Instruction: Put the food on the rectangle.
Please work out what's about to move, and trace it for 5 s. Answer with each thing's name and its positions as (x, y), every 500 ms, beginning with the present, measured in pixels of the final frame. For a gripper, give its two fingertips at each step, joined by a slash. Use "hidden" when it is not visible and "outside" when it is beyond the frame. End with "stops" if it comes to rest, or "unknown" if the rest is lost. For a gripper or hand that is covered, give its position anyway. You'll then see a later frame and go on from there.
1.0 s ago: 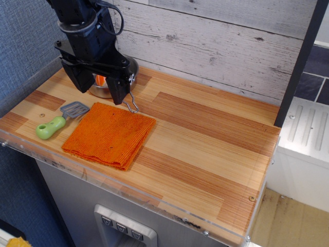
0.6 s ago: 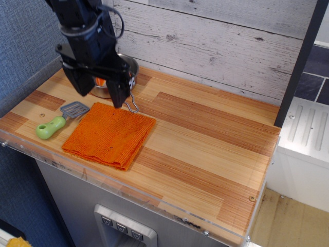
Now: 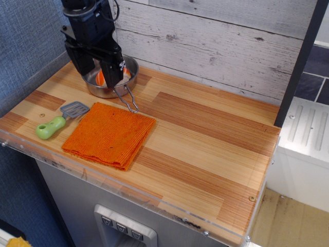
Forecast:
salmon sushi toy: (113, 77) (113, 77) (113, 77) (113, 77) (115, 77) (120, 76) (119, 67) (108, 55) (94, 72) (91, 99) (93, 121)
steel pan with wire handle: (110, 77) (110, 77) (110, 77) (110, 77) (113, 78) (115, 78) stops
black robot gripper: (87, 73)/(113, 85) (84, 61)/(108, 76) (89, 57)/(112, 70) (99, 68)/(119, 80) (106, 75)/(122, 86) (112, 74)/(127, 85) (112, 67)/(127, 79) (100, 55)/(118, 67) (85, 73)/(104, 85) (81, 100)/(100, 113) (84, 121)/(102, 134)

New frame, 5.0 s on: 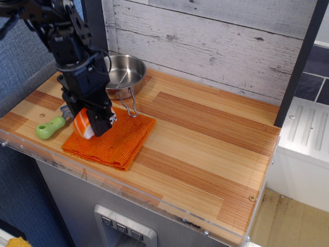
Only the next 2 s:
salmon sushi toy: (93, 121) (91, 131) stops
black robot gripper: (84, 121)/(102, 134) (80, 131)/(101, 145) (76, 131)/(103, 150) (77, 115)/(103, 132) (77, 96)/(103, 111)

